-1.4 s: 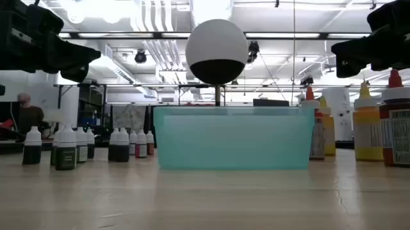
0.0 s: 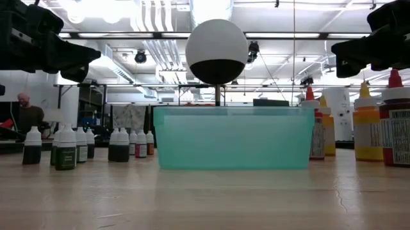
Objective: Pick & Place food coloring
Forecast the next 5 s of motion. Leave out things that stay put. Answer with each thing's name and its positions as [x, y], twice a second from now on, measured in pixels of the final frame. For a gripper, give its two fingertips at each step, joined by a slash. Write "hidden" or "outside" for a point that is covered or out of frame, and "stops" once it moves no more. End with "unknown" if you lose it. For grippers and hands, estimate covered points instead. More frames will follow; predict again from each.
robot's right gripper: [332, 49]/[332, 49] [332, 49]/[332, 49] [332, 49]/[332, 49] [332, 49]/[332, 49] [332, 49]/[332, 49] [332, 49]/[332, 49] [332, 49]/[332, 49] [332, 48]/[332, 48] [332, 38]/[332, 38] [319, 16]/[319, 16] outside

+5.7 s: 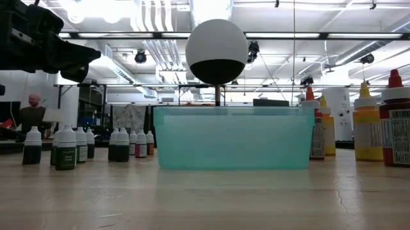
robot's right gripper: outside outside outside outside outside outside [293, 11]/[293, 11] [295, 16]/[295, 16] [313, 33]/[313, 33] [322, 46]/[322, 46] [321, 59]/[321, 59]

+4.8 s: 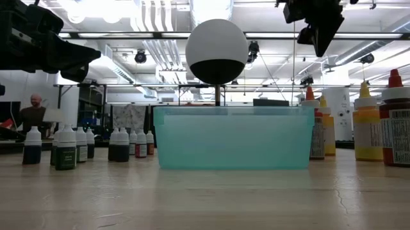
robot's right gripper: [320, 56]/[320, 56] [316, 57]/[316, 57] [318, 45]/[318, 45] [321, 49]/[320, 50] [319, 47]/[306, 53] [323, 61]/[302, 68] [319, 78]/[299, 83] [319, 92]/[301, 96] [318, 98]/[301, 101] [313, 99]/[296, 102] [316, 104]/[299, 107]

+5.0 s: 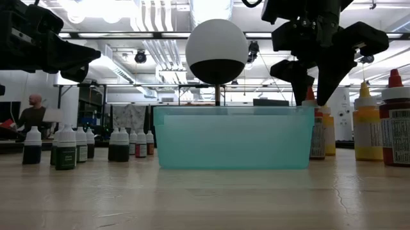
orange food coloring bottle: [312, 126] [312, 126] [306, 111] [296, 87] [281, 66] [259, 67] [250, 91] [245, 108] [246, 117] [247, 126] [248, 130]
robot's right gripper: [316, 104]/[299, 107] [315, 106]/[302, 109] [312, 104]/[303, 106] [295, 60]/[288, 64] [287, 45]/[280, 50] [262, 49]/[257, 53] [251, 73]/[248, 76] [244, 88]/[242, 91] [245, 102]/[244, 103] [248, 110]/[246, 112] [247, 111]/[245, 112]

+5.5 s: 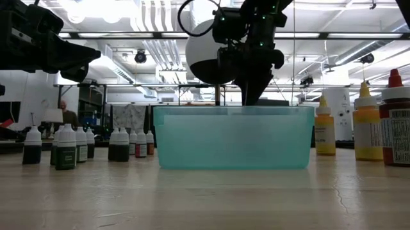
robot's right gripper: [248, 107]/[245, 109] [249, 85]/[246, 88] [257, 83]/[254, 86] [273, 71]/[273, 71] [292, 47]/[292, 47] [306, 30]/[306, 30] [325, 47]/[325, 47] [333, 66]/[333, 66] [325, 78]/[325, 78] [318, 81]/[318, 81] [315, 78]/[314, 79]

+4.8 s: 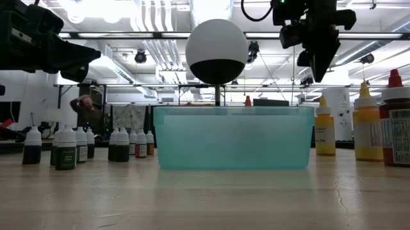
yellow food coloring bottle: [325, 129] [325, 129] [325, 129] [325, 129] [325, 129] [325, 129] [325, 129] [325, 129] [324, 128] [317, 109] [304, 78]
robot's right gripper: [318, 80]/[318, 80] [315, 77]/[313, 81] [322, 81]/[316, 88] [326, 81]/[314, 89] [329, 93]/[314, 99] [328, 106]/[313, 110] [328, 109]/[314, 112] [325, 110]/[316, 112] [323, 110]/[317, 112] [317, 92]/[312, 95] [306, 62]/[302, 65]

